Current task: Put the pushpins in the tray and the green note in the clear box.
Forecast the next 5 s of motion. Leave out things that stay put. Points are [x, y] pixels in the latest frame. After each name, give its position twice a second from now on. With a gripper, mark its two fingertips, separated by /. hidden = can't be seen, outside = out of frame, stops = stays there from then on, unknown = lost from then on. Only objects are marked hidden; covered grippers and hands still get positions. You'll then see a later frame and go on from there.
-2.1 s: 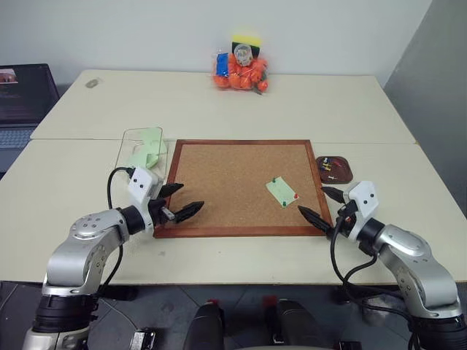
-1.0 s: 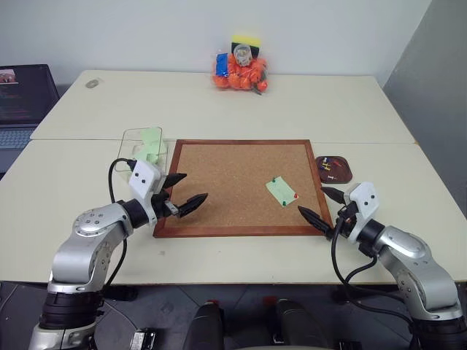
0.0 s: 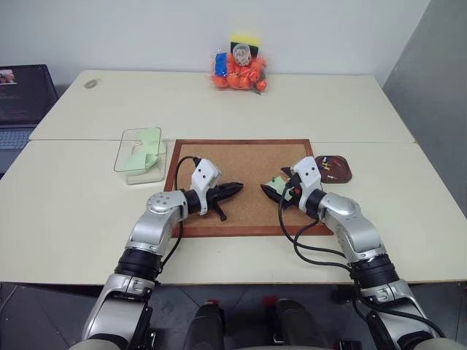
green pushpin: [274, 179] [272, 180] [271, 180] [272, 179] [300, 167] [327, 155] [330, 161] [330, 165] stops
left gripper: [243, 184]/[244, 186] [242, 191]/[243, 193] [242, 193]/[242, 195] [243, 193]/[244, 195] [244, 193]/[244, 195] [244, 193]/[245, 195] [246, 193]/[247, 195] stops
right gripper: [260, 184]/[281, 168] [263, 182]/[275, 172] [265, 178]/[269, 174] [268, 178]/[270, 176] [295, 165]/[297, 163] [322, 152]/[324, 149] [325, 161]/[333, 156] [317, 171]/[332, 163] [304, 185]/[324, 172] [296, 189]/[314, 176] [289, 193]/[305, 181]

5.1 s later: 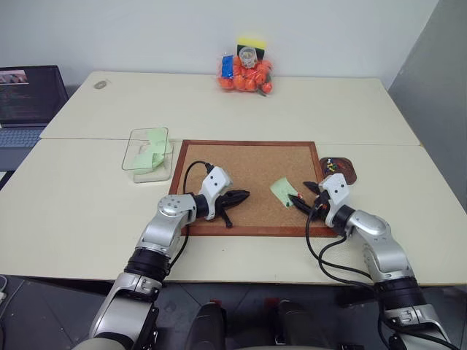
red pushpin: [298, 197] [298, 196] [298, 190] hidden hidden hidden hidden hidden hidden hidden [344, 171]
right gripper: [287, 194]/[303, 182] [291, 192]/[297, 186] [292, 187]/[294, 185] [310, 170]/[312, 168] [331, 163]/[334, 161] [340, 165]/[343, 163] [340, 169]/[349, 164] [337, 170]/[353, 164] [313, 176]/[332, 165] [280, 194]/[300, 177] [271, 210]/[283, 194]

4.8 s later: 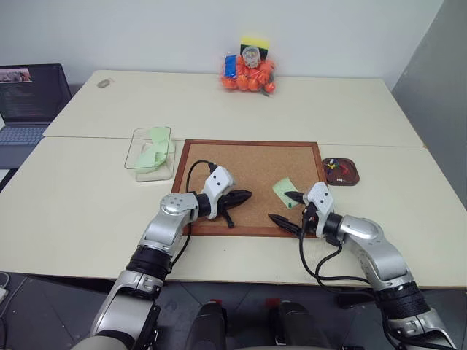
green pushpin: [289, 205] [289, 205] [288, 203] [291, 186] [290, 185] [285, 182] [284, 172] [281, 166] [279, 161] [279, 163] [288, 162]
green paper note: [287, 192] [287, 192] [287, 192] [291, 178] [288, 177] [274, 190] [272, 183] [268, 176] stops
left gripper: [252, 192]/[252, 194] [252, 192]/[252, 194] [252, 192]/[252, 194] [250, 192]/[251, 194] [253, 169]/[255, 171] [260, 166]/[264, 168] [259, 171]/[263, 172] [262, 172]/[267, 173] [265, 170]/[269, 171] [264, 169]/[267, 170] [267, 172]/[268, 174]
right gripper: [268, 214]/[284, 192] [275, 206]/[282, 196] [279, 201]/[281, 198] [284, 184]/[286, 181] [283, 183]/[285, 180] [278, 180]/[280, 176] [277, 170]/[280, 167] [274, 163]/[277, 160] [273, 159]/[276, 155] [274, 160]/[277, 157] [282, 160]/[284, 157]

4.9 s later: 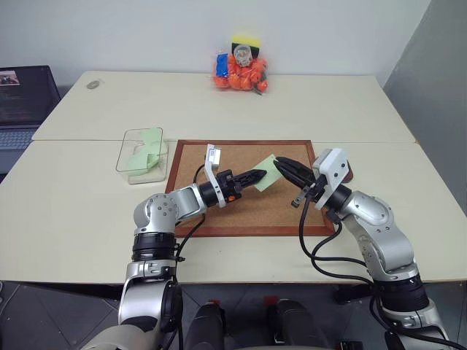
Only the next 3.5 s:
green pushpin: [279, 163] [323, 161] hidden hidden [332, 166] hidden hidden hidden
green paper note: [267, 173] [272, 179] [286, 184] [285, 185] [284, 179] [243, 152] [152, 136] [141, 147]
left gripper: [266, 171]/[267, 172] [273, 177]/[274, 179] [285, 182]/[287, 184] [284, 184]/[285, 186] [283, 177]/[284, 179] [242, 151]/[244, 153] [150, 139]/[152, 139] [121, 144]/[142, 141]
right gripper: [273, 160]/[276, 157] [317, 160]/[319, 157] [321, 162]/[324, 159] [321, 168]/[333, 158] [316, 164]/[338, 155] [282, 164]/[304, 146] [255, 178]/[275, 154] [252, 181]/[271, 155]

